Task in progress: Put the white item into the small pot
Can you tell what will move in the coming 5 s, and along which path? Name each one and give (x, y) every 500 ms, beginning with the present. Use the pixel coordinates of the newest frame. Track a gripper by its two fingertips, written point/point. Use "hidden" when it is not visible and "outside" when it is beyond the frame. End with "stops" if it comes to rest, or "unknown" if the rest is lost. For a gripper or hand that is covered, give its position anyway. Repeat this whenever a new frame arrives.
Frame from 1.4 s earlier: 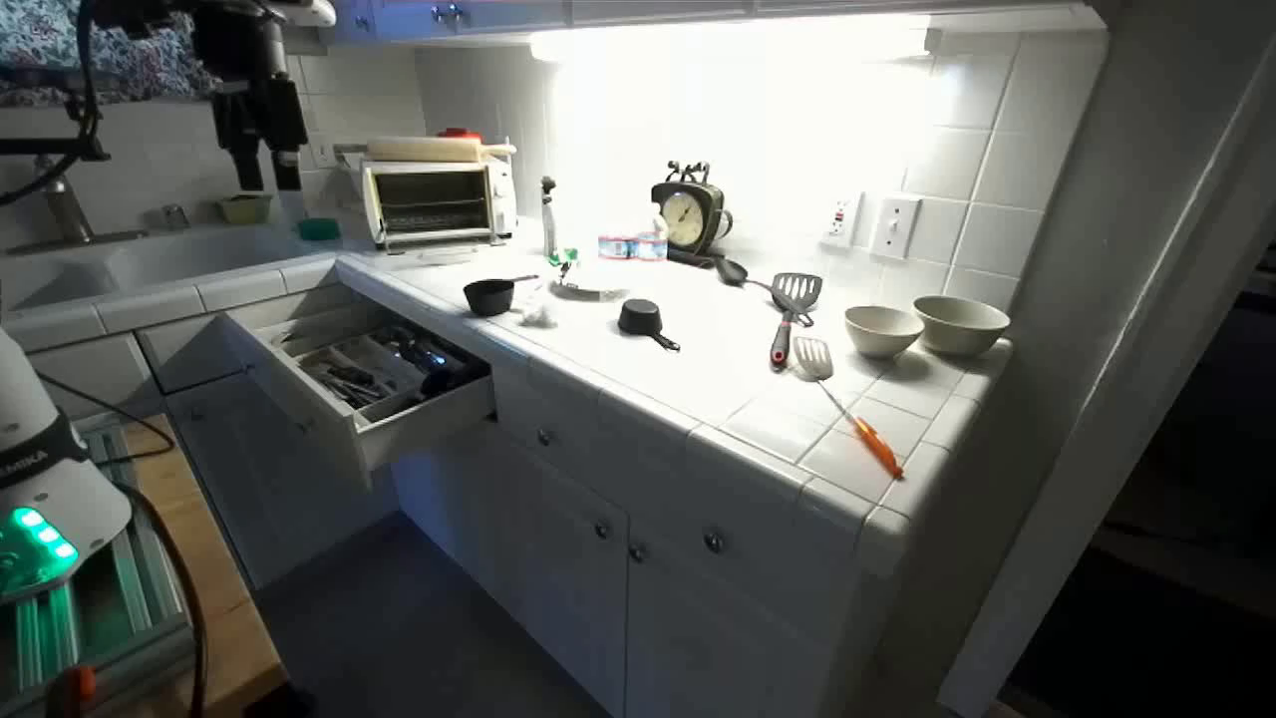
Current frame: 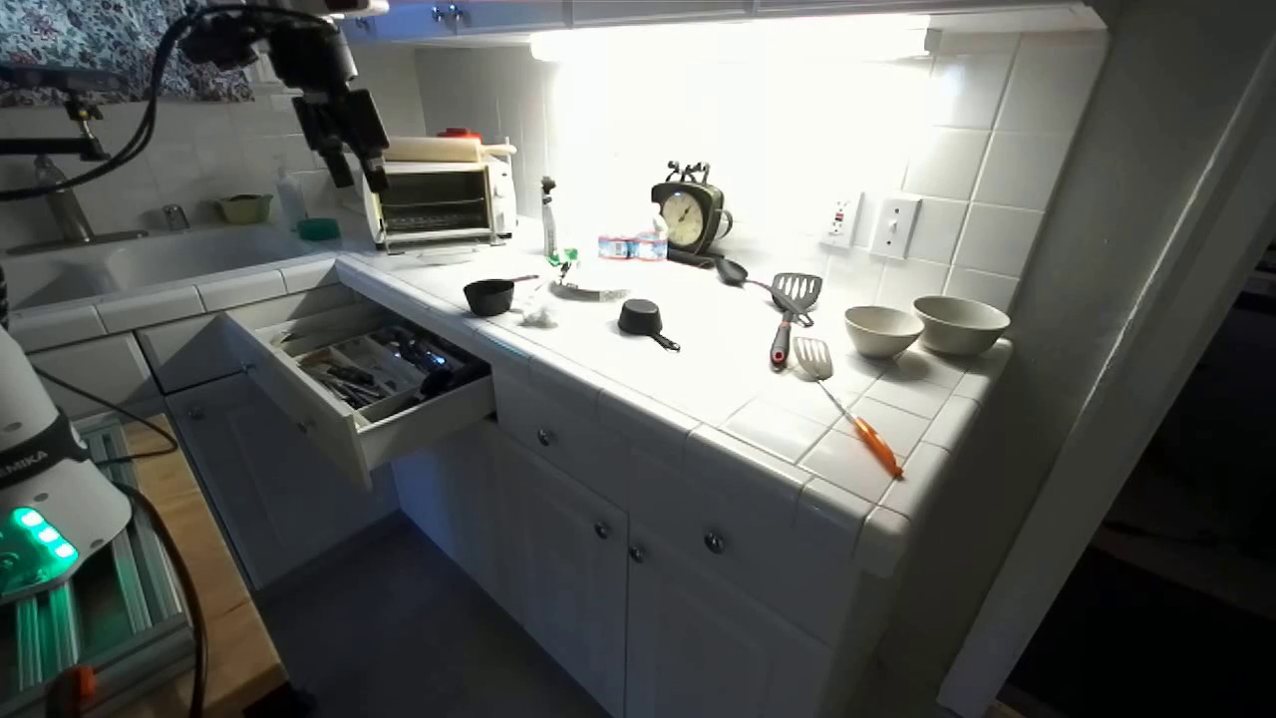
gripper: (382, 191)/(350, 187) (392, 202)/(362, 196) (391, 232)/(382, 222) (441, 263)/(433, 251) (454, 279)/(451, 270) (480, 278)/(473, 262) (513, 293)/(500, 272) (519, 295)/(506, 275) (535, 298)/(515, 280) (552, 306)/(528, 290) (560, 310)/(540, 292)

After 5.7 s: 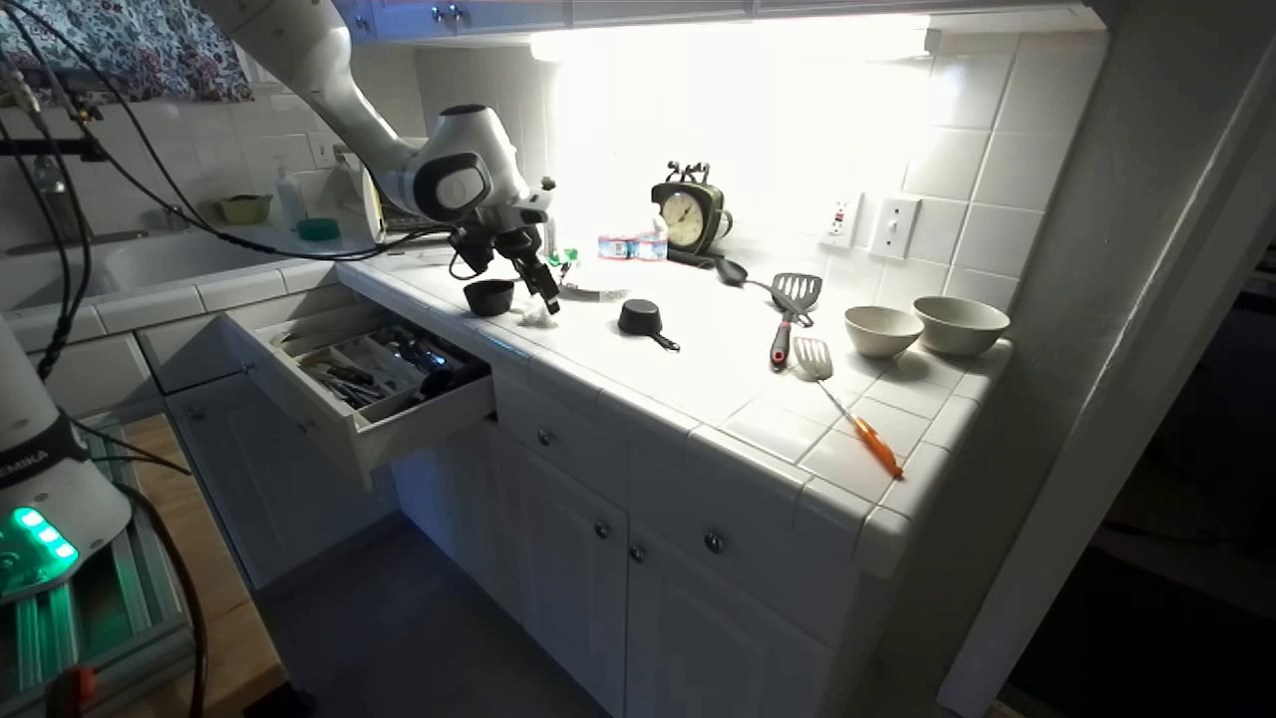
small white item: (536, 313) (536, 313) (536, 313) (536, 313) (536, 315) (534, 317) (528, 300) (514, 273) (494, 259) (477, 260) (479, 266)
gripper: (555, 311)/(537, 294) (560, 320)/(549, 309) (556, 322)/(550, 316) (557, 324)/(546, 314) (554, 327)/(538, 312) (547, 323)/(540, 317) (542, 312)/(540, 310) (528, 273)/(527, 272) (501, 261)/(499, 259) (487, 262)/(485, 261) (490, 268)/(488, 267)

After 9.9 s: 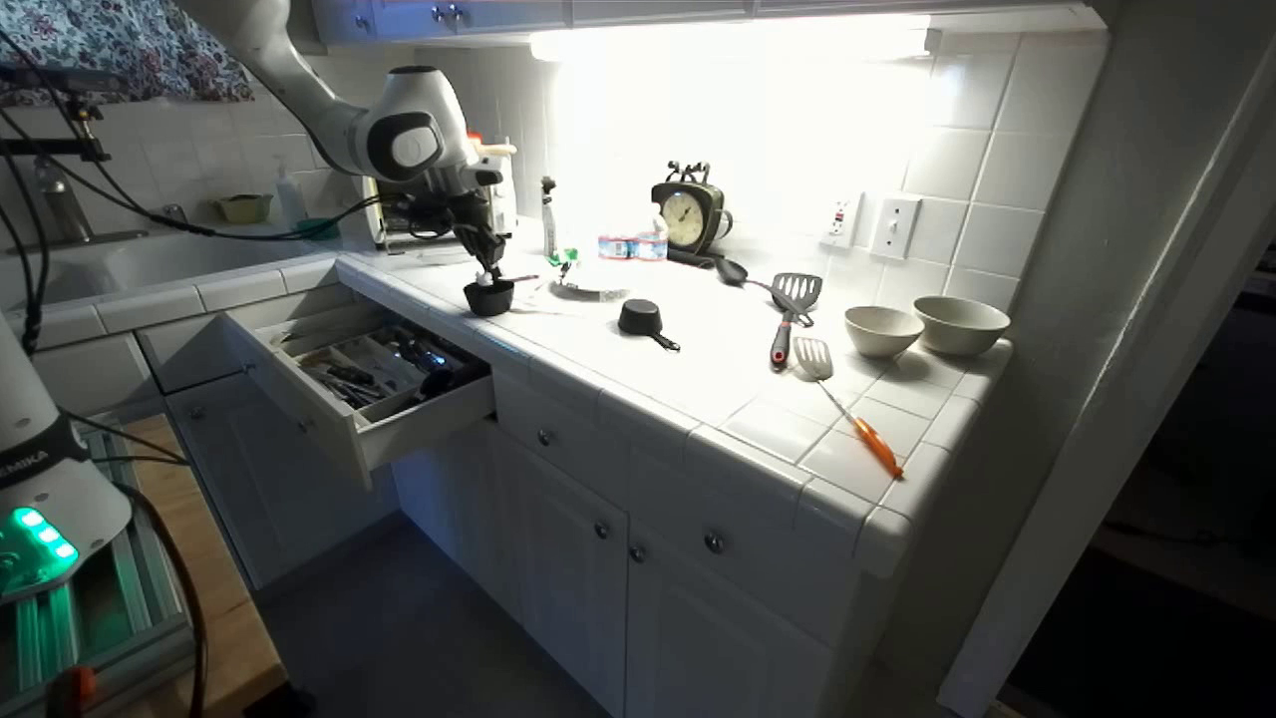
small white item: (484, 277) (502, 267) (522, 289) (533, 307) (540, 307) (539, 298) (538, 289) (513, 286) (505, 285) stops
gripper: (496, 277)/(494, 276) (513, 267)/(511, 266) (533, 292)/(531, 290) (545, 311)/(532, 304) (553, 310)/(530, 301) (551, 310)/(529, 303) (550, 290)/(528, 278) (525, 284)/(508, 268) (514, 291)/(509, 271) (513, 288)/(514, 264) (512, 286)/(517, 261)

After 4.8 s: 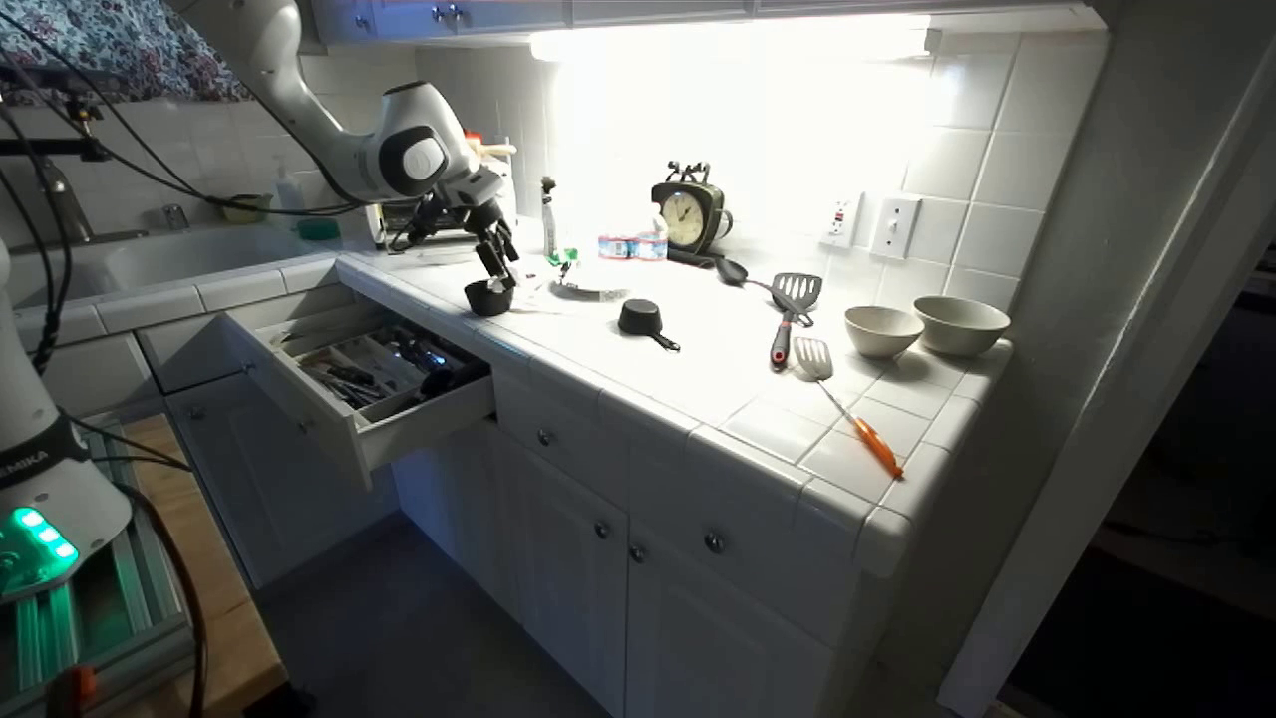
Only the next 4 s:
small white item: (498, 285) (498, 290) (498, 295) (499, 301) stops
gripper: (512, 285)/(515, 261) (512, 290)/(518, 266) (513, 296)/(519, 272) (513, 300)/(520, 277) (514, 302)/(522, 281) (515, 305)/(524, 287) (518, 299)/(528, 282) (527, 268)/(518, 259) (526, 238)/(498, 234)

